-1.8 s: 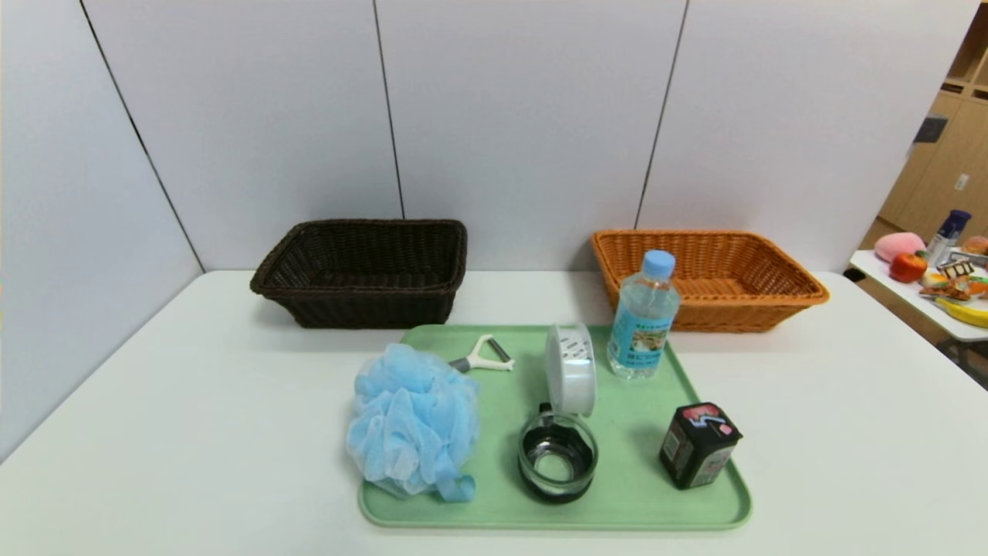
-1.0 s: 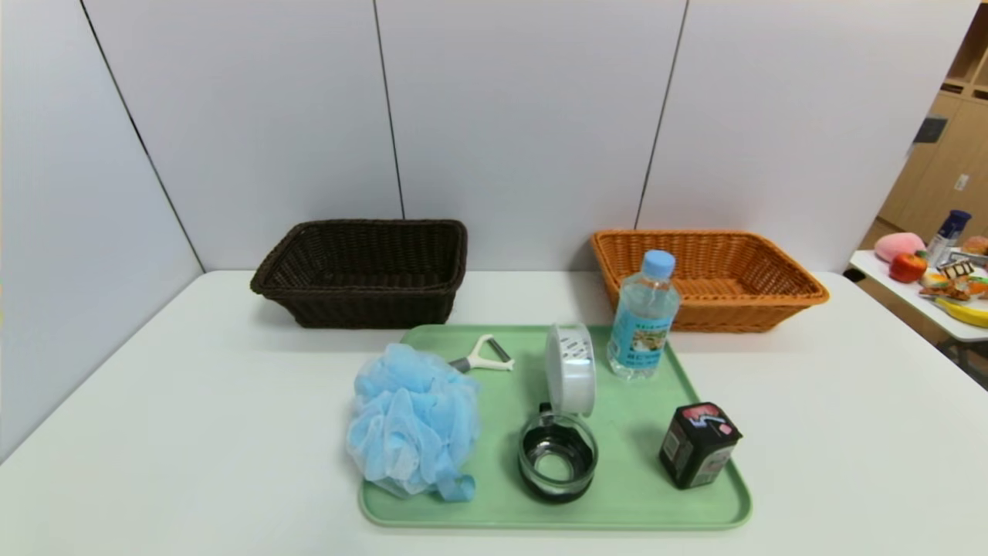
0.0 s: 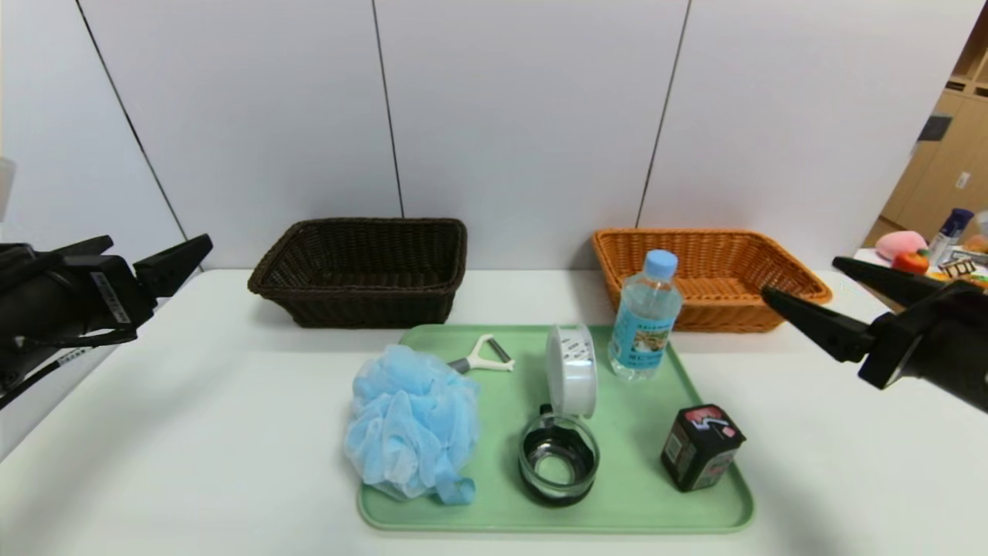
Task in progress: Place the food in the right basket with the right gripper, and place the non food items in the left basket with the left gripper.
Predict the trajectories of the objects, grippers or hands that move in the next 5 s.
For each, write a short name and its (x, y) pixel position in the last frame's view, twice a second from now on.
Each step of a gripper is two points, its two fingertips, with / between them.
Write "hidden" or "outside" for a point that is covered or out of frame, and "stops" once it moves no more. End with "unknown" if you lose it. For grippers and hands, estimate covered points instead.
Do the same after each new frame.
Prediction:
small black gum box: (699, 445) (699, 445) (699, 445) (700, 445) (704, 441) (712, 424) (753, 330) (809, 221) (798, 223) (767, 251) (745, 261)
robot's left gripper: (102, 254)/(198, 251) (123, 280)/(214, 276) (128, 296)/(218, 292) (132, 309)/(221, 305) (134, 310)/(222, 303) (134, 312)/(222, 306) (135, 318)/(223, 311) stops
robot's right gripper: (776, 301)/(846, 273) (718, 386)/(767, 345) (716, 428)/(750, 374) (689, 454)/(724, 401) (679, 456)/(709, 413) (689, 445)/(703, 423) (720, 342)/(736, 326) (798, 202)/(824, 199) (781, 242)/(808, 242) (740, 254)/(765, 252) (729, 267)/(753, 265)

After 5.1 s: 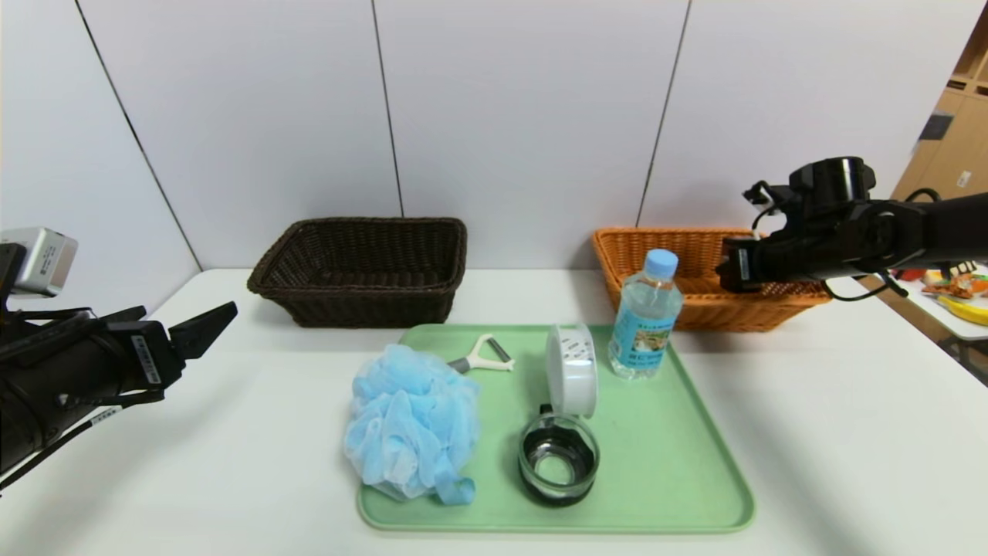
robot's left gripper: (135, 323)/(223, 317) (135, 326)/(223, 319) (133, 326)/(221, 319) (131, 327)/(219, 318) (132, 329)/(220, 321) (133, 340)/(221, 331) (132, 345)/(220, 336) stops
robot's right gripper: (728, 270)/(752, 268) (724, 273)/(756, 270) (729, 252)/(780, 248) (747, 203)/(815, 198) (734, 267)/(798, 257) (698, 318)/(762, 304) (643, 354)/(706, 340) (624, 339)/(686, 329) (613, 334)/(672, 326) (612, 324)/(668, 319) (627, 324)/(655, 322)

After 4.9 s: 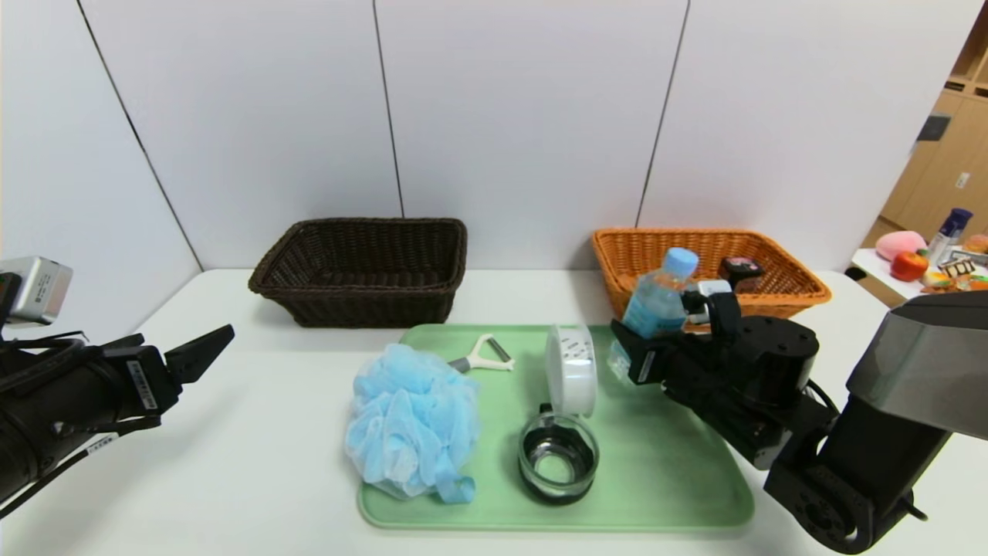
water bottle with blue cap: (650, 318) (653, 320) (693, 238) (723, 171) (715, 166) (676, 204) (660, 231) (655, 242) (652, 242) (648, 244) (643, 254)
robot's left gripper: (132, 351)/(219, 341) (132, 351)/(219, 340) (133, 351)/(220, 340) (129, 328)/(217, 318) (143, 295)/(228, 289) (172, 287)/(252, 287) stops
robot's right gripper: (626, 324)/(656, 322) (628, 325)/(657, 322) (647, 269)/(679, 266) (692, 163)/(727, 163) (684, 194)/(716, 190) (654, 222)/(682, 218) (640, 250)/(665, 245) (638, 256)/(664, 252) (640, 256)/(667, 252) (637, 253)/(682, 245) (654, 229)/(712, 219)

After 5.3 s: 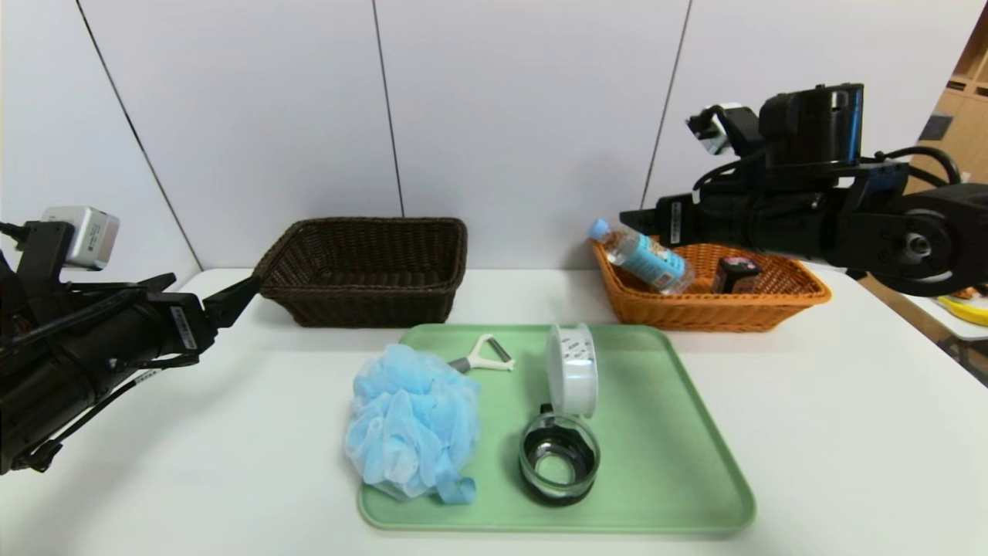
white tape roll: (571, 371) (571, 371) (571, 371) (571, 371) (572, 366) (573, 359) (574, 351) (553, 257) (468, 177) (435, 187) (423, 203)
robot's right gripper: (634, 213)/(698, 201) (594, 233)/(670, 226) (557, 301)/(640, 290) (542, 350)/(620, 337) (532, 361)/(605, 351) (556, 364)/(587, 359) (564, 365)/(588, 361) (542, 255)/(567, 252) (452, 169)/(477, 166) (416, 183)/(439, 179) (409, 206)/(431, 201)

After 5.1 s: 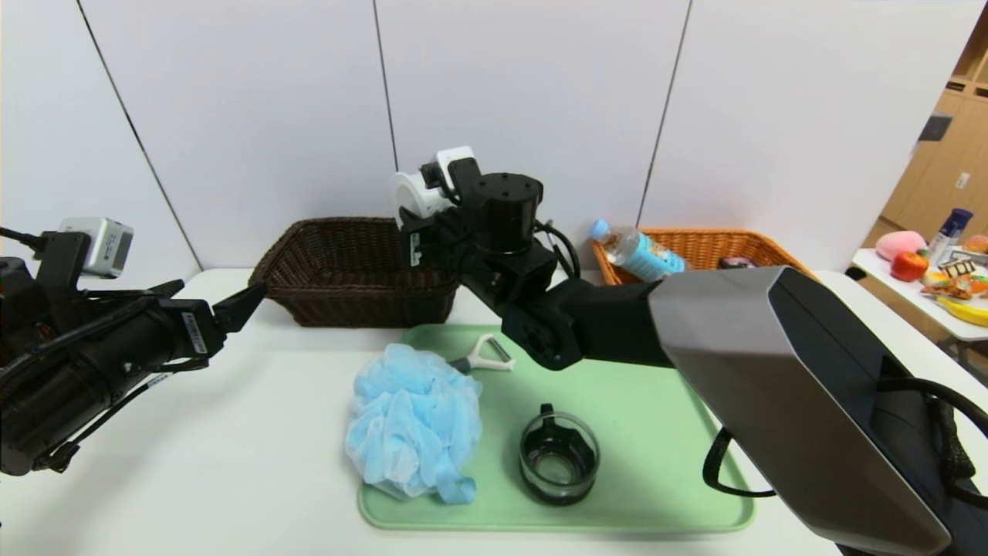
white tape roll: (421, 205) (421, 222) (419, 238) (417, 254) (397, 271) (382, 280) stops
robot's left gripper: (177, 295)/(256, 294) (177, 296)/(256, 294) (178, 295)/(257, 294) (181, 293)/(259, 292) (182, 292)/(260, 291) (185, 270)/(263, 270) (272, 256)/(344, 265) (310, 253)/(387, 264) (350, 291)/(422, 315) (343, 333)/(408, 381) (376, 376)/(436, 429)
robot's right gripper: (409, 208)/(430, 202) (408, 223)/(429, 216) (411, 237)/(431, 231) (409, 246)/(431, 239) (397, 246)/(443, 230) (410, 161)/(474, 149) (482, 107)/(557, 94) (685, 119)/(777, 96) (915, 214)/outside (954, 277)/outside (964, 279)/outside

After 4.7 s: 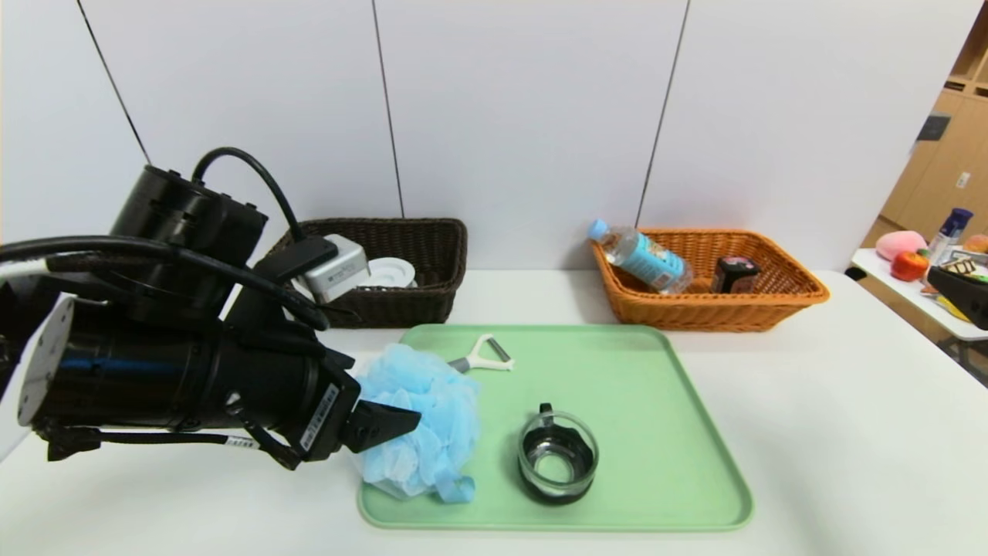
blue bath loofah: (412, 422) (424, 420) (427, 420) (430, 419) (421, 388) (380, 273) (352, 237) (331, 240) (322, 251) (323, 267) (323, 267)
robot's left gripper: (346, 371)/(408, 423) (383, 380)/(442, 432) (392, 392)/(439, 440) (409, 419)/(412, 422) (409, 394)/(412, 396) (373, 256)/(376, 257) (305, 218)/(308, 219) (302, 232)/(305, 233) (290, 231)/(318, 236) (303, 207)/(353, 219) (372, 250)/(426, 290)
robot's right gripper: (960, 278)/outside (964, 279)/outside (958, 279)/outside (957, 280)/outside (954, 290)/outside (952, 296)/outside (951, 303)/outside (945, 313)/outside (938, 314)/outside (931, 320)/outside (930, 325)/outside

